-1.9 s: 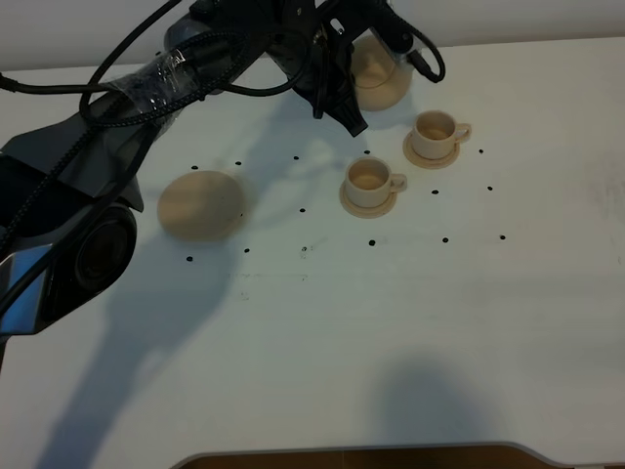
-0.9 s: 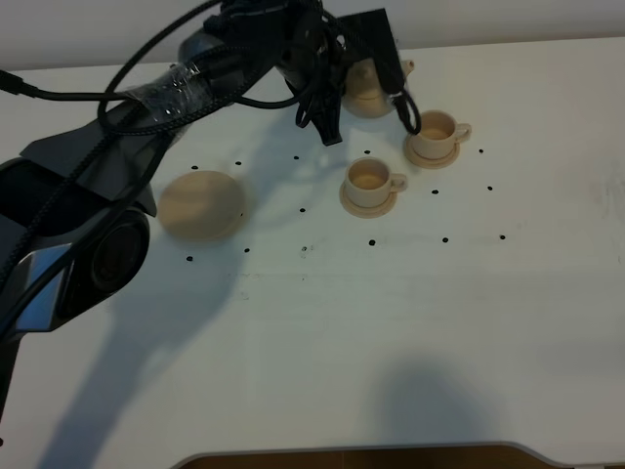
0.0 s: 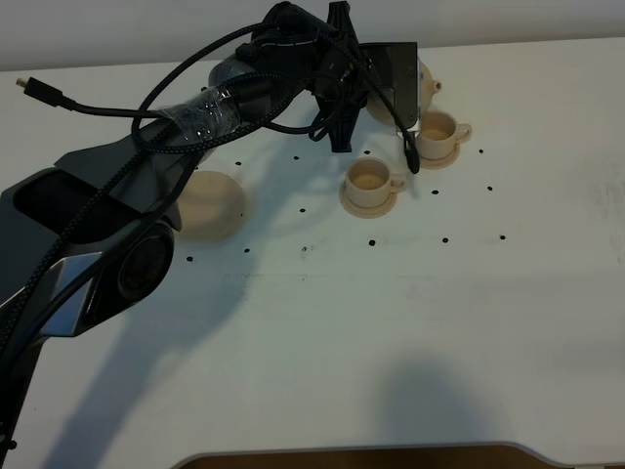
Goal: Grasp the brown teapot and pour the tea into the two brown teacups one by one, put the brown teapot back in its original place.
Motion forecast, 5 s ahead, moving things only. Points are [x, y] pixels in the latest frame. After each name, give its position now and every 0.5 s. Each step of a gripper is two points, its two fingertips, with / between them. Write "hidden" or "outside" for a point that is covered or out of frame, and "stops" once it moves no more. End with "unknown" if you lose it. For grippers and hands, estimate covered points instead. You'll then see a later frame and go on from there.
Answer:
brown teapot: [394, 90] [376, 88] [382, 86] [390, 85] [397, 83] [403, 83] [401, 85] [402, 80] [402, 76] [406, 74] [407, 73]
black gripper: [351, 83]/[352, 95] [335, 75]/[333, 87] [345, 68]/[341, 79] [357, 63]/[351, 73] [367, 58]/[361, 67] [375, 57]/[368, 65] [376, 57]/[368, 65] [377, 53]/[369, 61] [378, 49]/[370, 56] [382, 46]/[373, 54] [385, 44]/[376, 51]

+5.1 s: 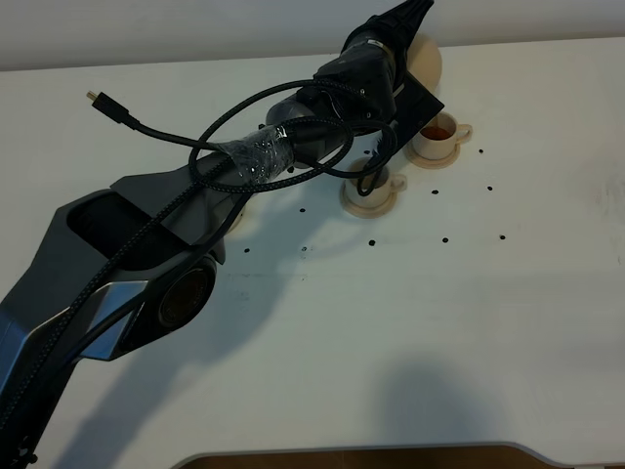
brown teapot: [407, 72] [409, 69] [412, 67] [411, 67] [410, 69] [399, 80] [386, 94] [373, 108] [358, 102] [342, 90] [328, 102]
black gripper: [385, 44]/[376, 51] [387, 41]/[378, 48] [389, 39]/[380, 46] [390, 39]/[381, 45] [390, 40]/[380, 46] [375, 55]/[367, 62] [355, 75]/[351, 84] [336, 94]/[335, 105] [317, 99]/[320, 110] [298, 99]/[305, 108] [283, 109]/[288, 119]

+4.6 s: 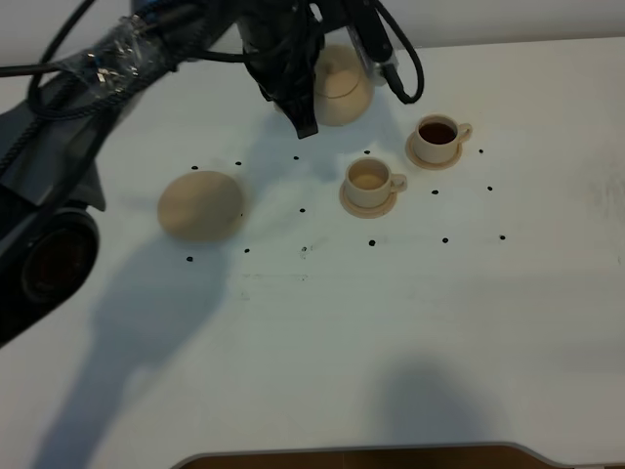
brown teapot: [338, 86] [324, 109] [310, 131] [309, 138] [317, 141] [325, 143] [322, 139] [318, 135] [314, 132] [317, 131] [324, 131]
black gripper: [293, 99]/[301, 107] [279, 113]/[284, 123] [265, 128]/[266, 139] [266, 129]/[264, 141] [275, 128]/[273, 140] [284, 128]/[281, 140] [282, 123]/[278, 134] [279, 118]/[275, 129] [276, 113]/[272, 124] [279, 112]/[275, 122] [289, 107]/[284, 118]

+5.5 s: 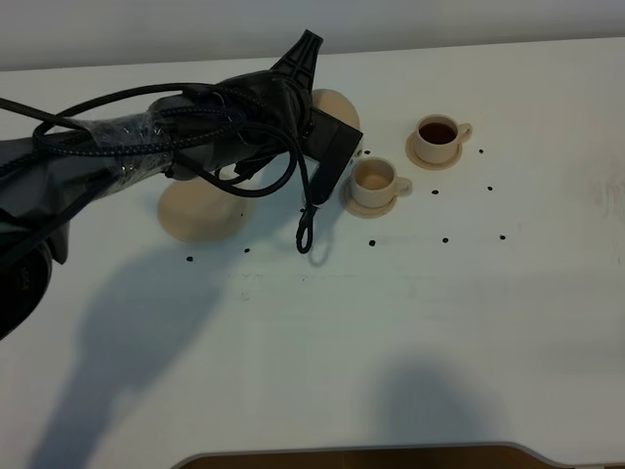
brown teapot: [326, 126] [332, 119] [338, 118] [344, 120] [346, 121] [348, 117] [353, 112] [355, 111] stops
black gripper: [293, 101]/[287, 110] [302, 91]/[296, 101] [313, 87]/[305, 96] [323, 87]/[314, 95] [328, 85]/[319, 93] [332, 81]/[323, 87] [338, 75]/[328, 81] [342, 73]/[332, 78] [346, 71]/[336, 76] stops

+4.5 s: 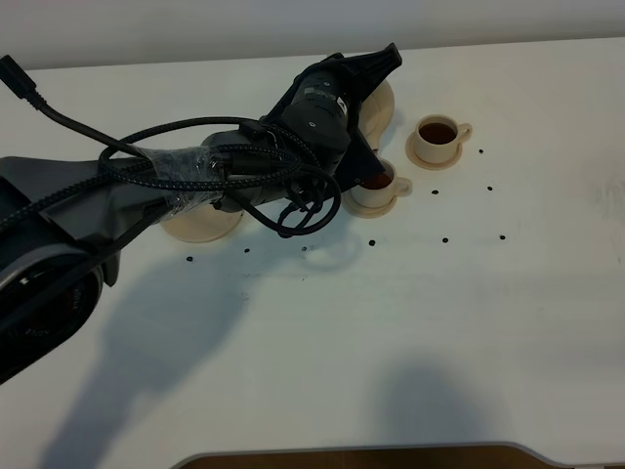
brown teapot: [359, 109] [359, 110] [358, 110] [362, 112] [367, 113] [361, 108] [345, 96] [297, 106] [240, 124] [196, 146] [203, 178]
black gripper: [349, 71]/[338, 75] [349, 71]/[338, 75] [350, 71]/[339, 74] [354, 73]/[343, 76] [359, 74]/[347, 77] [344, 74]/[335, 80] [312, 72]/[306, 82] [262, 104]/[263, 113] [206, 146]/[215, 152] [166, 186]/[181, 188] [179, 211]/[195, 212]

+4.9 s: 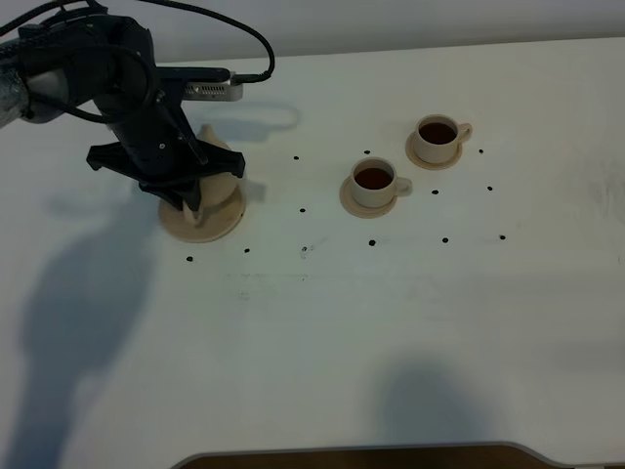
brown teapot: [203, 176] [202, 183] [200, 190] [199, 195] stops
black gripper: [181, 209]/[195, 210] [175, 216]/[193, 218] [170, 223]/[190, 226] [155, 227]/[181, 232] [104, 237]/[143, 247] [38, 339]/[82, 351] outside outside outside outside outside

